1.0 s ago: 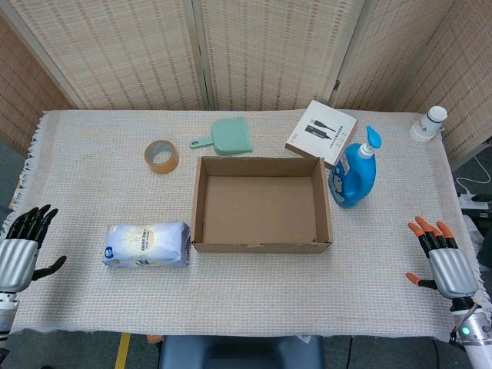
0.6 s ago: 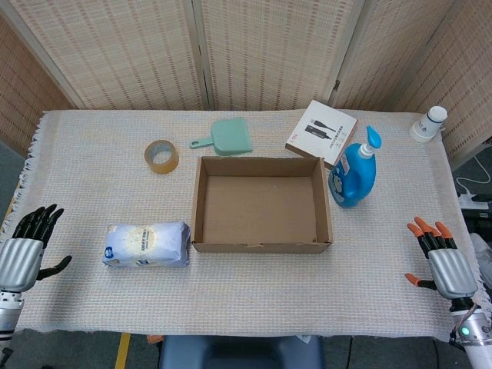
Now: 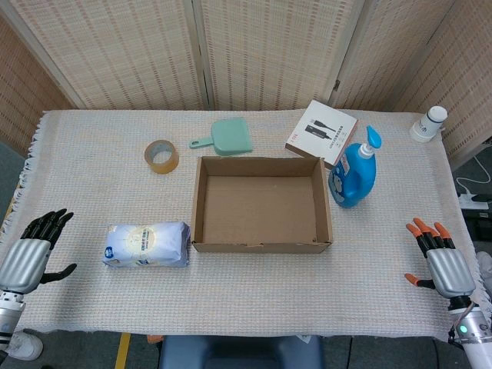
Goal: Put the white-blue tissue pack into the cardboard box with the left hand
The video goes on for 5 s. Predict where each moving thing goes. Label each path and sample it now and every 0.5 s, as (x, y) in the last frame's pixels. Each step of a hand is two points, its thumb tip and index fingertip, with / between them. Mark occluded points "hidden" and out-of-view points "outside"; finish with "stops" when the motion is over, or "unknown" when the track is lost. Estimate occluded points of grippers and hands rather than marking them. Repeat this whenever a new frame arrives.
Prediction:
white-blue tissue pack: (147, 244) (147, 244) (147, 244) (147, 244) (147, 244) (147, 244) (145, 246) (126, 224) (146, 192) (183, 177) (231, 182)
left robot hand: (75, 265)/(73, 214) (115, 266)/(124, 216) (135, 273)/(150, 225) (142, 268)/(157, 222) (140, 265)/(154, 219) (138, 261)/(149, 216) (135, 262)/(144, 228) (117, 241)/(125, 207) (137, 209)/(149, 173) (172, 194)/(188, 158) (218, 198)/(236, 162)
right robot hand: (405, 274)/(407, 224) (407, 274)/(409, 224) (409, 273)/(411, 223) (410, 272)/(413, 222) (410, 272)/(413, 222) (410, 272)/(412, 222) (410, 272)/(413, 223) (411, 272)/(414, 222) (413, 270)/(417, 221) (415, 269)/(421, 218) (419, 268)/(427, 218)

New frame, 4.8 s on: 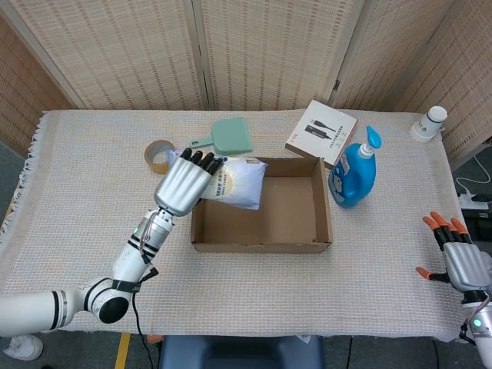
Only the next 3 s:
white-blue tissue pack: (217, 180) (251, 184) (250, 179) (248, 183) (244, 195) (241, 198) (241, 198)
left robot hand: (204, 197)/(222, 160) (238, 200)/(256, 165) (237, 198)/(247, 161) (240, 197)/(245, 153) (234, 190)/(239, 139) (174, 164)/(175, 121) (106, 237)/(111, 188)
right robot hand: (417, 268)/(424, 218) (424, 268)/(432, 218) (424, 268)/(433, 218) (424, 268)/(433, 218) (423, 268)/(432, 219) (420, 270)/(427, 220) (409, 276)/(413, 225)

